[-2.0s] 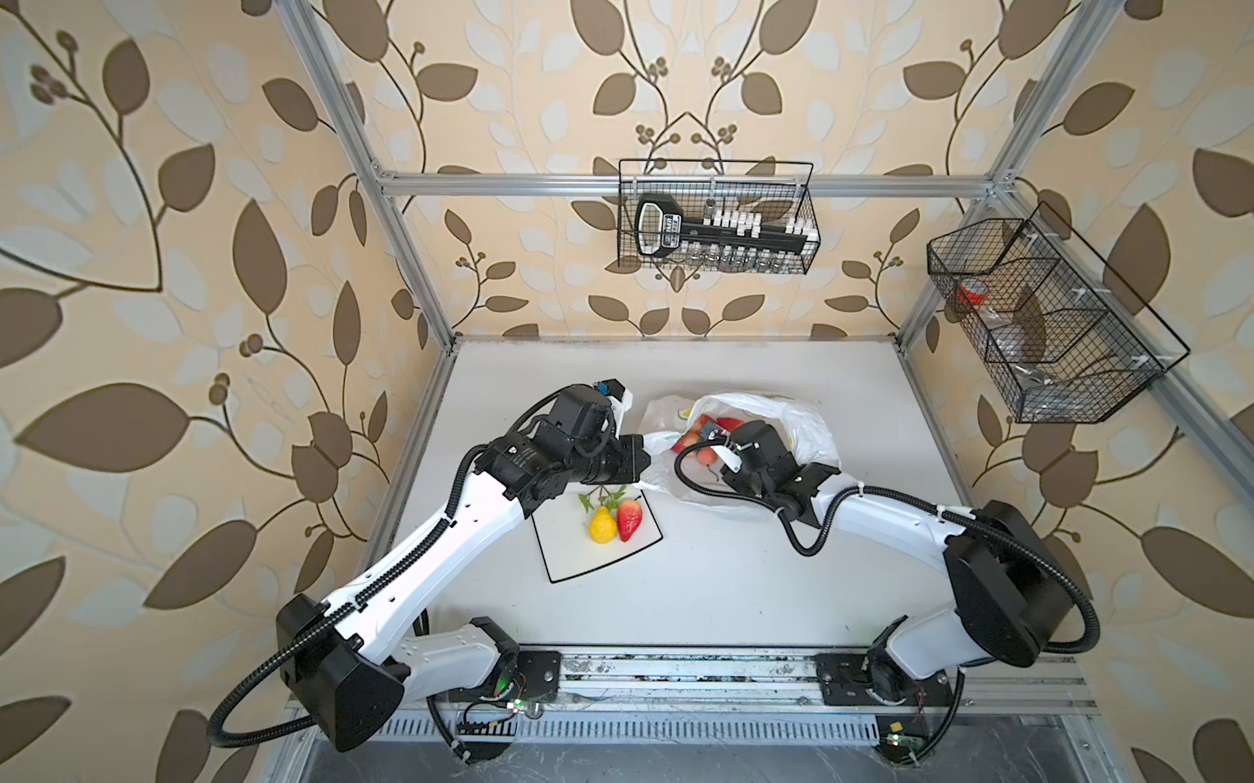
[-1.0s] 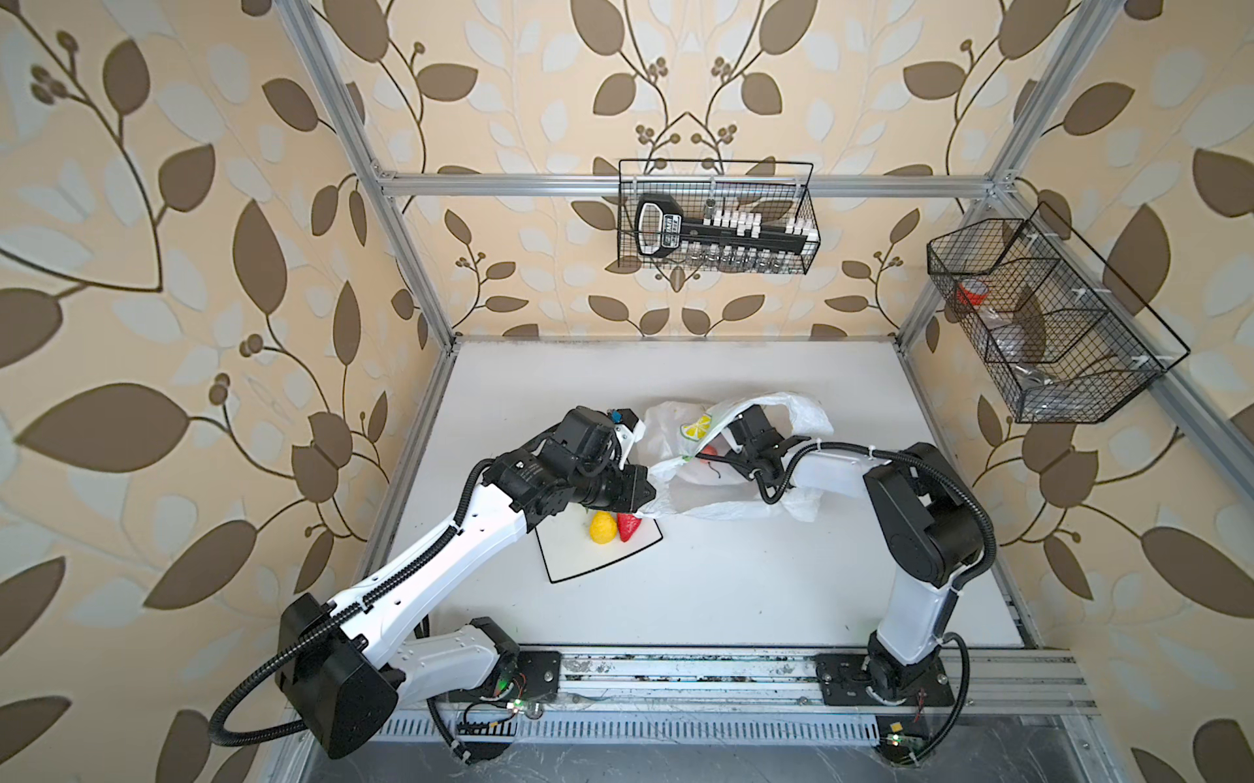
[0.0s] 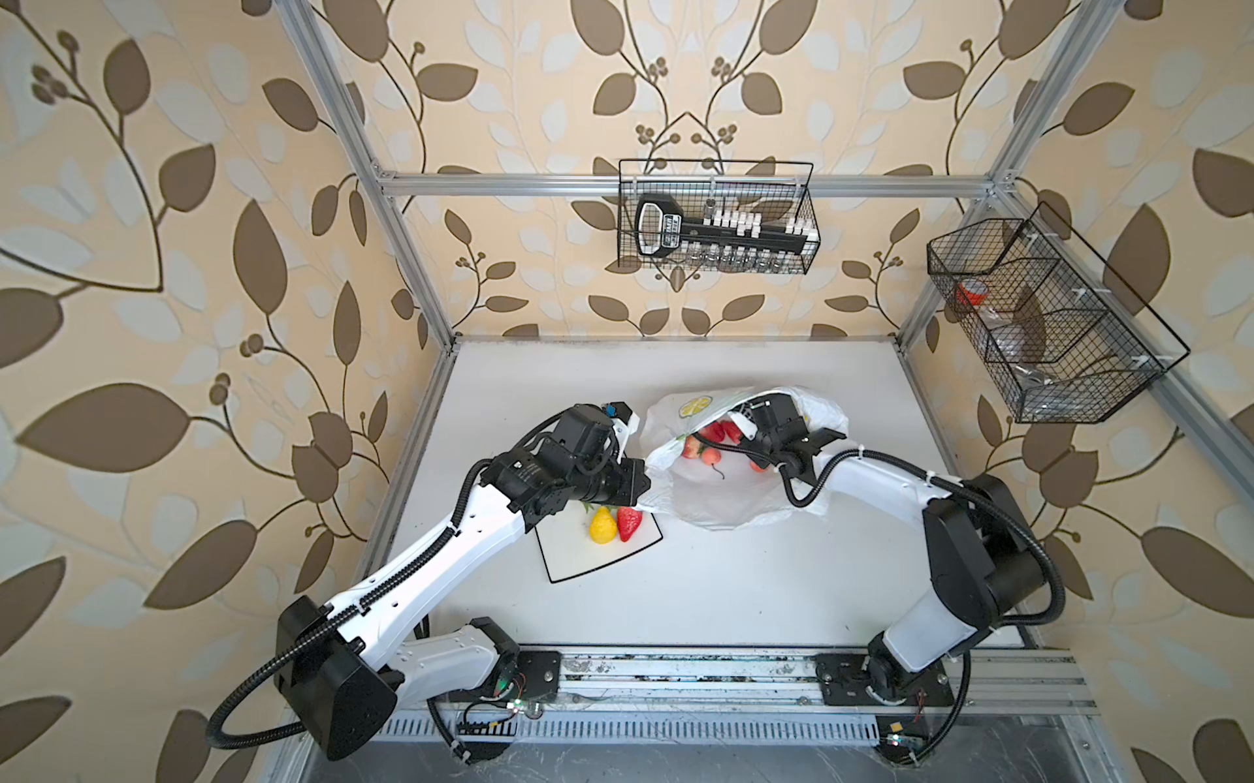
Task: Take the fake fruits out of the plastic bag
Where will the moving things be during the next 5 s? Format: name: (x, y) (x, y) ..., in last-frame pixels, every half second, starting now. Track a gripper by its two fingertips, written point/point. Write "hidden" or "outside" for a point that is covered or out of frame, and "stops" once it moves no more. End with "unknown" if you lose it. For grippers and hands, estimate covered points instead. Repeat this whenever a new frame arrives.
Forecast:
white plastic bag: (741, 456) (747, 450) (745, 446) (741, 442) (741, 427) (740, 431) (739, 436) (739, 441) stops
pinkish fake strawberry: (754, 458) (749, 464) (743, 466) (723, 458) (647, 520) hidden hidden hidden (564, 552) stops
red-yellow fake strawberry: (692, 446) (701, 440) (701, 438) (699, 431) (699, 417) stops
left gripper: (649, 480)/(649, 485) (660, 458)/(660, 464) (660, 442)/(660, 448) (662, 432)/(662, 438) (660, 402)/(660, 408) (656, 400)/(656, 406) (653, 403)/(653, 409) (650, 405)/(650, 411) (649, 405)/(649, 411) (649, 411)/(649, 416) (645, 425)/(645, 431)
right gripper: (745, 462)/(758, 444) (743, 474)/(752, 452) (737, 476)/(747, 454) (716, 470)/(727, 448) (643, 532)/(647, 509) (603, 552)/(607, 528) (577, 560)/(582, 535) (556, 570)/(562, 544) (555, 594)/(561, 562) (617, 600)/(629, 566) (694, 538)/(721, 515)

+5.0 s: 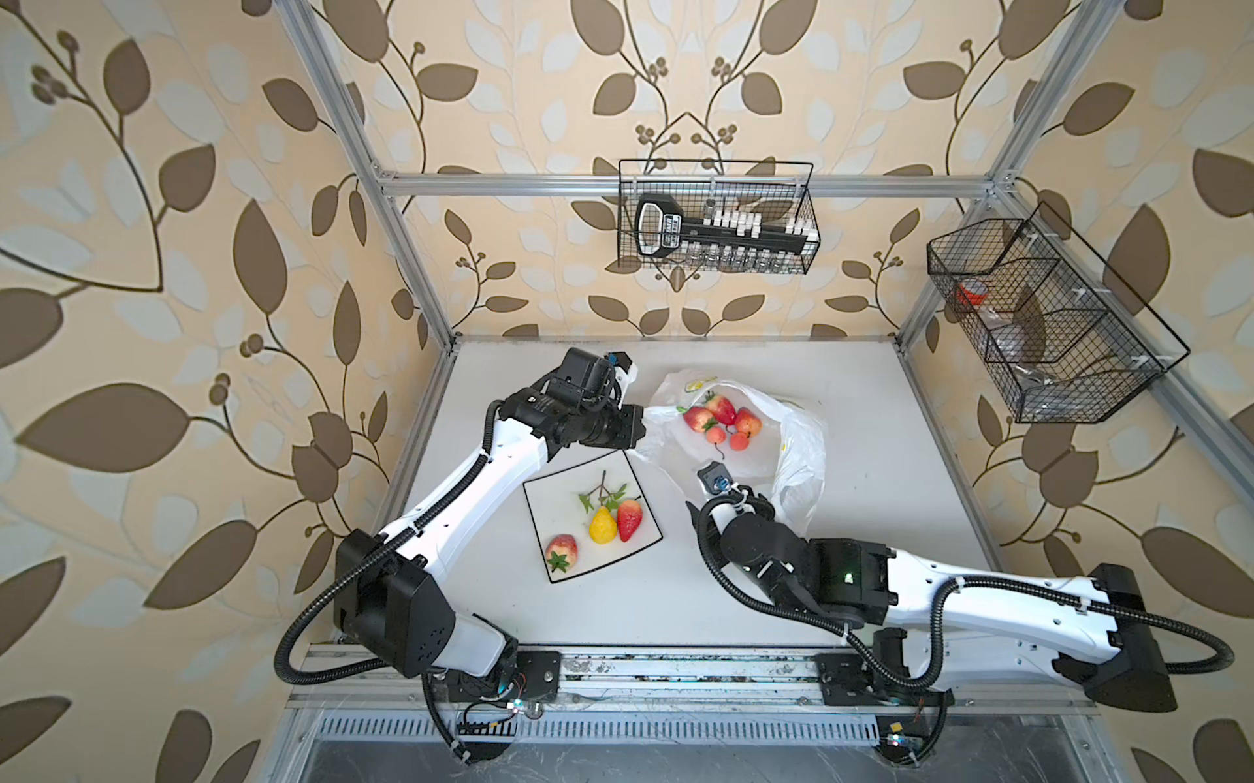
white plastic bag: (739, 450) (739, 448) (741, 448) (739, 451) (737, 456) (727, 442) (721, 435) stops
pink fake cherry: (739, 438) hidden hidden hidden hidden (696, 442) hidden hidden hidden hidden (713, 446)
pink fake cherry: (715, 433) hidden hidden (710, 438) (703, 440) (678, 435) stops
red fake strawberry: (723, 409) (721, 413) (719, 415) (714, 419) (707, 423) (692, 417) (694, 419) (696, 423) (694, 423) (690, 415) hidden
orange-red fake strawberry: (749, 421) (747, 423) (743, 423) hidden hidden hidden hidden hidden hidden hidden (707, 413)
left gripper: (645, 425)/(645, 431) (645, 440)/(645, 446) (645, 440)/(645, 446) (644, 451)/(644, 457) (643, 470)/(643, 476) (643, 482)/(643, 487) (641, 489)/(641, 495) (639, 495)/(639, 501) (639, 495)/(639, 501) (635, 476)/(635, 482) (639, 459)/(639, 465)
right gripper: (694, 538)/(721, 515) (705, 495)/(727, 470) (707, 484)/(727, 458) (709, 473)/(726, 449) (707, 458)/(723, 435) (698, 450)/(707, 425) (696, 438)/(707, 417) (692, 437)/(703, 419) (692, 435)/(701, 421) (696, 423)/(707, 409) (703, 431)/(716, 437)

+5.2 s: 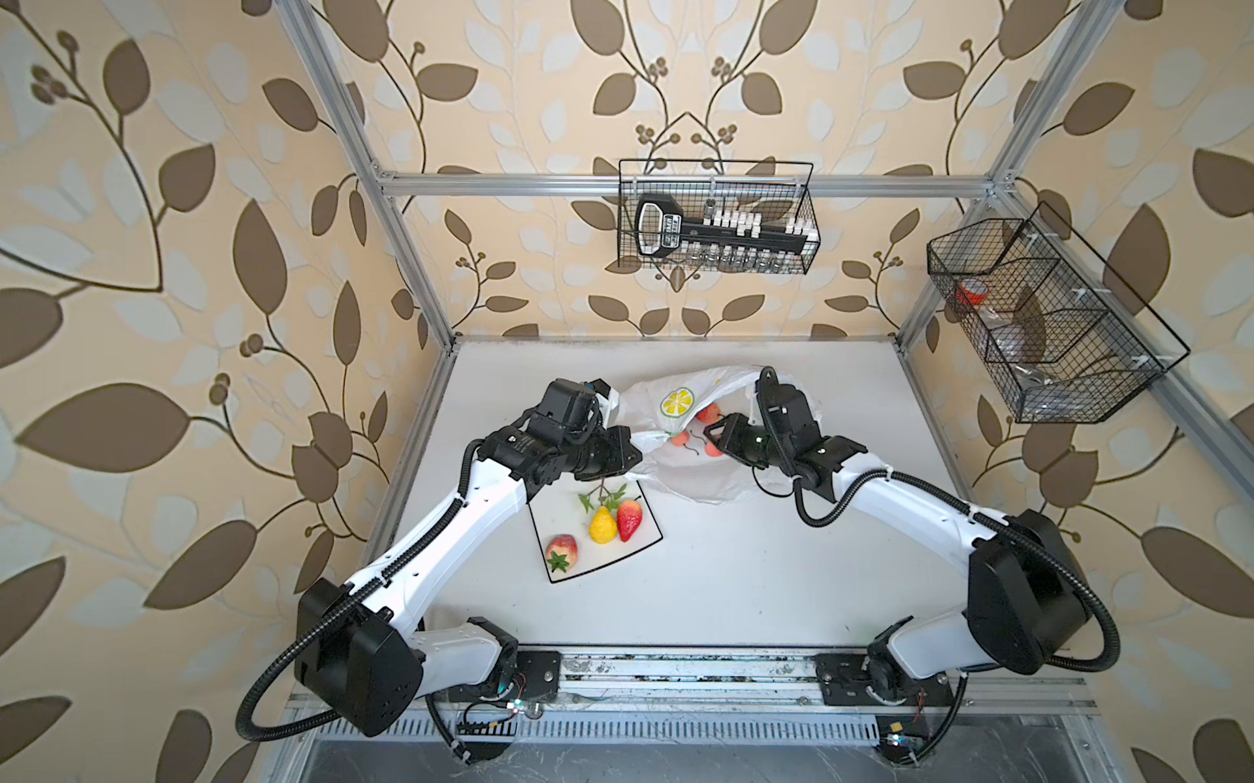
white plastic bag: (715, 433) (722, 433) (742, 435) (757, 437) (760, 437) (763, 439) (764, 443) (764, 444) (764, 445) (763, 453) (759, 466)
pink fake cherry: (713, 446) (736, 468) (726, 493) (684, 510) (605, 513) hidden hidden hidden hidden (566, 513) (566, 513)
pink fake cherry: (680, 437) (686, 432) (719, 438) (743, 444) (743, 444) (743, 447) (743, 448) (743, 448) (743, 448) (743, 448) hidden
orange-red fake strawberry: (707, 413) (716, 408) (757, 425) (788, 440) (788, 442) (788, 442) (788, 442) (788, 442) (788, 442) (788, 442) hidden
left gripper: (641, 452)/(641, 458) (649, 439)/(649, 445) (661, 419)/(661, 424) (668, 405)/(668, 411) (668, 405)/(668, 411) (664, 405)/(664, 411) stops
right gripper: (705, 435)/(719, 448) (727, 453)/(742, 471) (714, 476)/(732, 499) (671, 495)/(690, 518) (596, 505)/(611, 523) (568, 504)/(583, 523) (557, 504)/(575, 525) (579, 511)/(601, 535) (600, 517)/(627, 546) (647, 496)/(677, 530) (707, 452)/(735, 486)

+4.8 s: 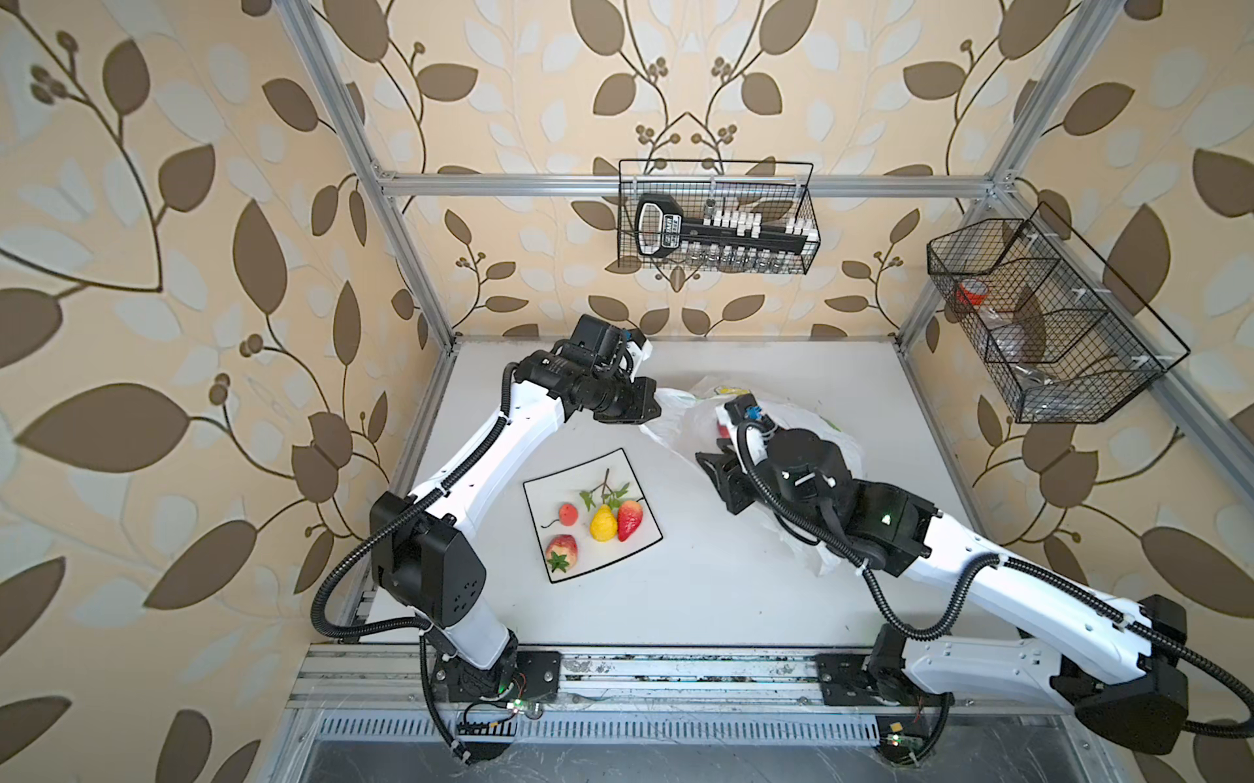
red-yellow fake strawberry: (731, 429) (731, 429) (726, 434) hidden hidden hidden (704, 448) (699, 446) (696, 444) (696, 440) (699, 433)
left gripper: (660, 407)/(660, 413) (654, 421)/(654, 427) (653, 430)/(653, 436) (653, 441)/(653, 447) (654, 452)/(654, 458) (670, 471)/(670, 477) (672, 489)/(672, 495) (670, 487)/(670, 493) (670, 487)/(670, 493) (668, 485)/(668, 491) (668, 474)/(668, 480)
right gripper: (698, 458)/(729, 497) (721, 442)/(745, 470) (726, 468)/(743, 458) (726, 485)/(740, 457) (721, 495)/(735, 466) (716, 490)/(717, 459) (707, 474)/(714, 445) (705, 465)/(711, 439) (703, 460)/(709, 440) (703, 456)/(711, 438) (711, 462)/(719, 444)

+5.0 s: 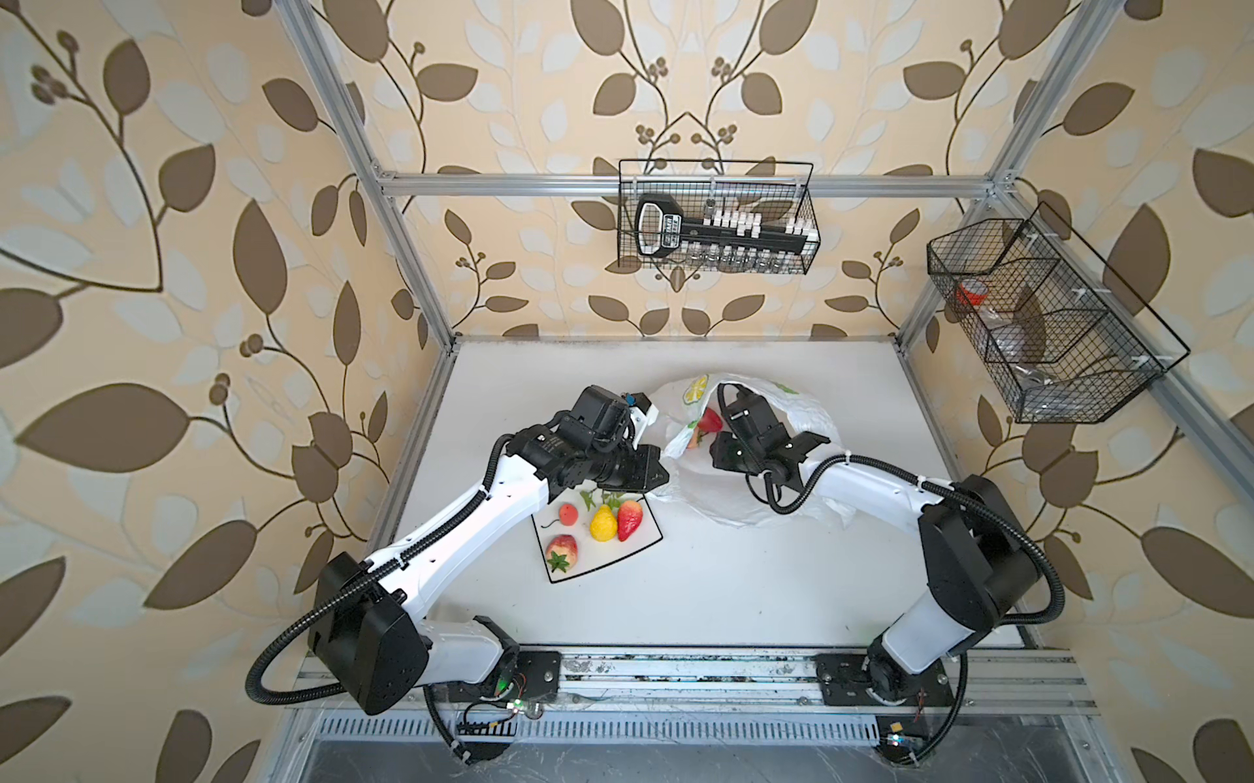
pink fake cherry: hidden hidden (735, 485) (752, 489) (690, 532) hidden hidden hidden (594, 548) stops
left gripper: (668, 474)/(668, 480) (677, 451)/(677, 457) (676, 446)/(676, 452) (674, 440)/(674, 446) (668, 427)/(668, 433) stops
right gripper: (711, 462)/(719, 444) (723, 495)/(731, 475) (729, 482)/(743, 499) (741, 487)/(758, 503) (678, 540)/(699, 527) (639, 547)/(659, 532) (600, 553)/(618, 538) (585, 561)/(605, 556) (586, 570)/(611, 581) (651, 542)/(680, 568) (693, 492)/(713, 509)

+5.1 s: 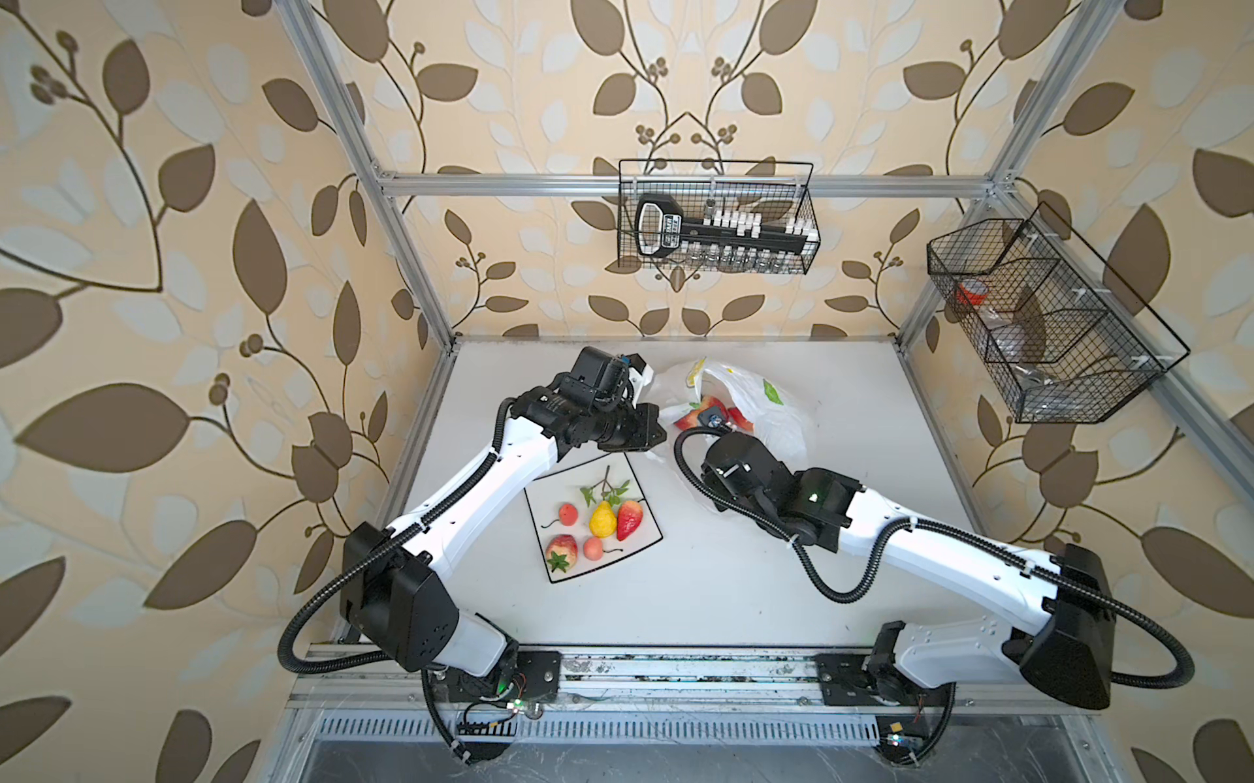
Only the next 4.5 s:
left gripper: (664, 431)/(664, 437) (662, 433)/(662, 438) (661, 439)/(661, 445) (661, 445)/(661, 451) (663, 453)/(663, 458) (674, 468)/(674, 474) (674, 484)/(674, 489) (664, 497)/(664, 503) stops
right gripper: (701, 482)/(719, 497) (705, 468)/(725, 484) (707, 465)/(720, 459) (709, 463)/(714, 435) (705, 449)/(713, 421) (703, 437)/(715, 411) (709, 429)/(723, 405) (707, 423)/(725, 405) (703, 419)/(719, 407) (718, 428)/(732, 414)

